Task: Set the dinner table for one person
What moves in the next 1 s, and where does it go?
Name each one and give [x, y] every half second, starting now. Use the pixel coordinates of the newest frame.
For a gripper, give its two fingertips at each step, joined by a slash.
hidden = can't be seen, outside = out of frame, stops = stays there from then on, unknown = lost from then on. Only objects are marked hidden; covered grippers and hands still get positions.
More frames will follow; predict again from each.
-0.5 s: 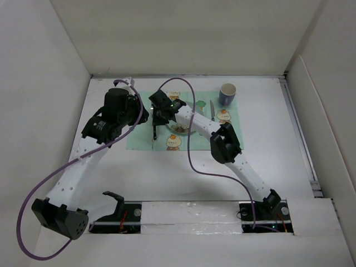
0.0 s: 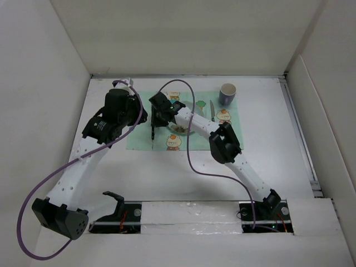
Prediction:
robot's left gripper: [140, 114]/[146, 113] [136, 102]/[145, 100] [112, 99]/[125, 93]
robot's right gripper: [152, 125]/[156, 125] [161, 105]/[161, 105] [263, 91]/[273, 96]

